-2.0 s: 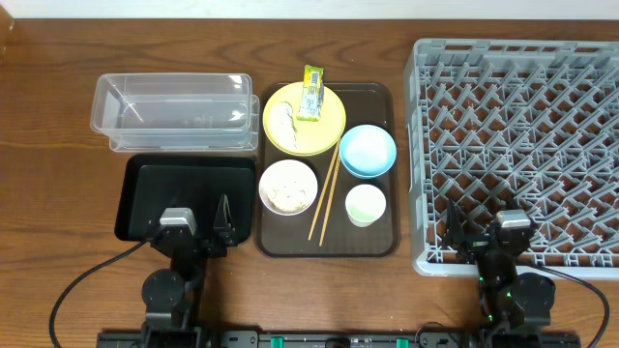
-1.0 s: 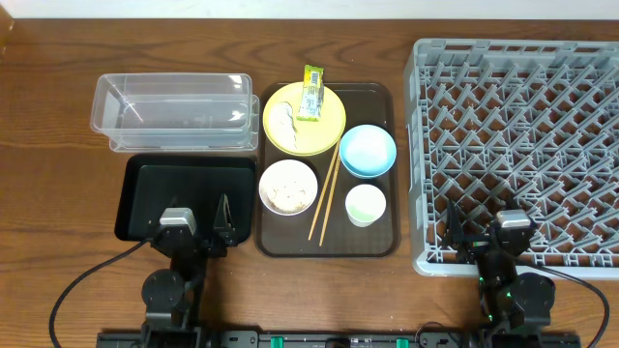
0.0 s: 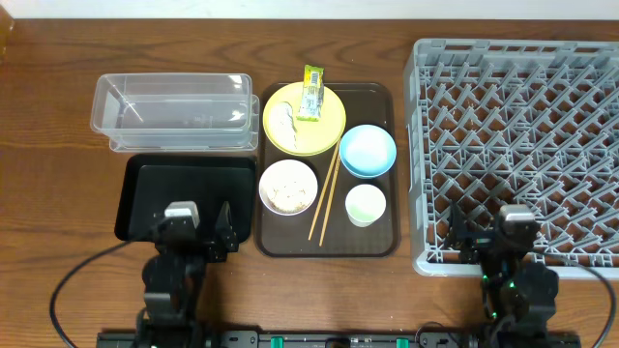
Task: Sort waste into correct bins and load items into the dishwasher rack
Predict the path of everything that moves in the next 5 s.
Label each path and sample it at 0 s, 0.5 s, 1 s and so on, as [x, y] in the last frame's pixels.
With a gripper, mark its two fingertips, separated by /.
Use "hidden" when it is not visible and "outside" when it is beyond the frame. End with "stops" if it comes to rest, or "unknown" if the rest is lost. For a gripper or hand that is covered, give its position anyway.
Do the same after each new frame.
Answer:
yellow-green snack wrapper: [311, 93] [311, 93] [311, 93] [312, 93] [312, 93] [298, 95] [232, 104] [208, 115] stops
robot's left gripper: [178, 206]/[226, 205] [178, 187]/[227, 185] [203, 137]/[249, 137] [263, 55]/[307, 63] [297, 94]/[333, 103] [315, 107]/[316, 108] [249, 88]/[250, 87] [197, 103]/[229, 84] [267, 112]/[306, 101] [279, 129]/[305, 123] [291, 125]/[293, 124]
robot's right gripper: [454, 202]/[507, 200] [462, 177]/[516, 177] [454, 170]/[506, 171] stops

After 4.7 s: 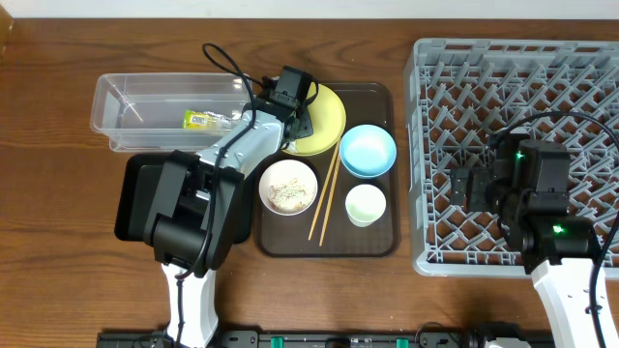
crumpled white napkin: [285, 125] [287, 118] [259, 118] [222, 122] hidden [216, 115] stops
pinkish-white bowl: [288, 188] [288, 188] [288, 188] [288, 188] [288, 188] [288, 188] [288, 187] [290, 186] [291, 186] [286, 188] [260, 176]
rice and food scraps: [288, 193] [288, 193] [288, 193] [288, 193] [288, 193] [288, 193] [288, 193] [290, 193] [291, 192] [286, 193] [257, 185]
robot's left gripper: [285, 126]/[301, 123] [291, 125]/[292, 124] [253, 76]/[254, 76] [193, 102]/[215, 89] [258, 130]/[301, 129] [300, 174]/[328, 180] [309, 186]/[329, 191] [315, 184]/[326, 186] [321, 193]/[329, 195] [316, 198]/[318, 199] [285, 168]/[286, 168]

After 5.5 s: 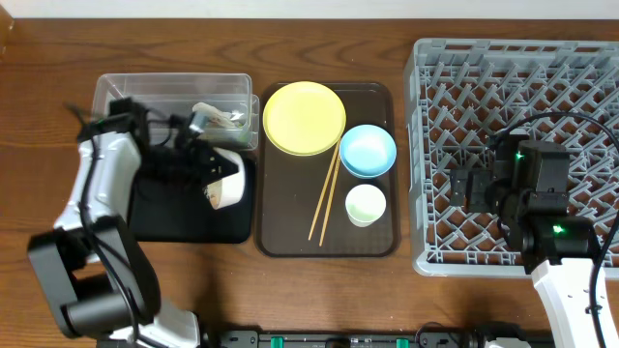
pinkish-white bowl: [224, 179] [220, 174] [215, 170] [211, 166] [211, 170] [234, 175] [272, 179] [290, 189] [294, 194] stops
white cup: [365, 205] [365, 205] [365, 205] [365, 205] [365, 205] [365, 205] [365, 205] [365, 205] [365, 205] [360, 204] [350, 195]
robot's left gripper: [237, 169]/[237, 169] [217, 165]/[217, 164] [206, 156]/[205, 155] [207, 159]/[207, 159] [202, 156]/[202, 155] [201, 156]/[201, 155] [285, 169]/[285, 169] [318, 198]/[323, 201] [311, 177]/[338, 189] [342, 190]/[363, 201] [341, 191]/[342, 191]

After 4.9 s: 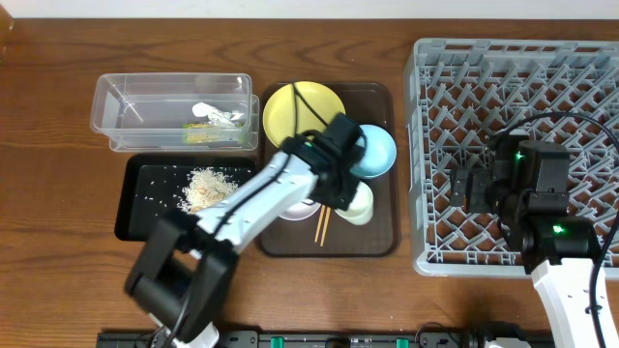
white cup: [354, 202] [357, 158] [365, 128] [369, 133] [373, 132] [418, 140] [480, 169] [522, 200] [516, 201] [510, 202] [508, 206]
robot's left gripper: [344, 198]/[346, 198] [332, 118]/[333, 118] [357, 137]/[357, 137] [364, 144]/[364, 144] [361, 145]/[365, 140] [293, 143]/[307, 139] [246, 143]/[263, 142] [237, 145]/[255, 145] stops
robot's right gripper: [453, 173]/[504, 173] [399, 165]/[434, 147] [367, 163]/[383, 126] [368, 157]/[376, 123] [369, 152]/[375, 127] [409, 150]/[427, 142] [483, 189]/[513, 193] [510, 199]/[541, 207] [494, 200]/[524, 207] [493, 202]/[518, 208] [499, 210]/[526, 217]

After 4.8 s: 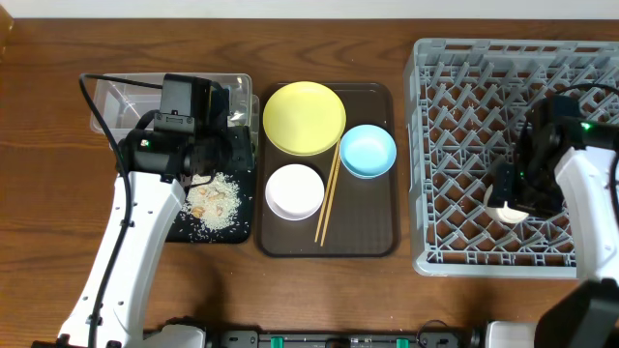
light blue bowl: [368, 151] [368, 151] [368, 151] [368, 151] [366, 152] [365, 154] [364, 156] [393, 111] [425, 79] [460, 65] [469, 62]
robot's left gripper: [234, 147]/[257, 146] [234, 148]/[257, 147] [234, 149]/[257, 147] [231, 154]/[254, 152] [191, 176]/[222, 167] stops
robot's right gripper: [496, 204]/[522, 210] [499, 211]/[526, 218] [498, 211]/[530, 221] [486, 185]/[529, 200] [398, 115]/[431, 103] [364, 131]/[394, 115] [378, 144]/[384, 141] [399, 120]/[399, 120] [481, 48]/[481, 48] [502, 40]/[502, 40] [497, 53]/[497, 53]

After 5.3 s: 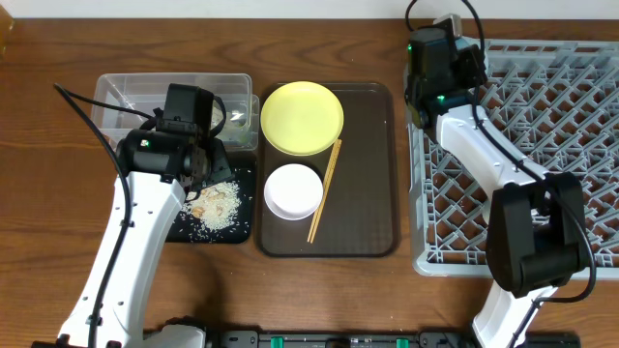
pinkish-white bowl: [293, 192] [293, 192] [293, 192] [293, 192] [293, 192] [293, 192] [300, 183] [310, 169] [420, 72] [503, 59] [545, 59]
light blue bowl: [464, 64] [469, 62] [472, 60] [463, 71] [444, 90] [441, 92] [441, 92] [441, 92] hidden [441, 92] [441, 92]
robot's left gripper: [188, 175]/[220, 165] [188, 175]/[220, 165] [188, 175]/[220, 165] [188, 175]/[220, 165] [186, 176]/[221, 165] [165, 186]/[202, 174] [147, 190]/[185, 173] stops
robot's right gripper: [481, 56]/[481, 56] [491, 48]/[491, 48] [487, 56]/[487, 56] [477, 70]/[477, 70] [438, 107]/[453, 102] [370, 112]/[395, 104] [307, 182]/[322, 175] [327, 175]/[327, 175] [461, 61]/[461, 61] [573, 40]/[573, 40] [558, 64]/[558, 64]

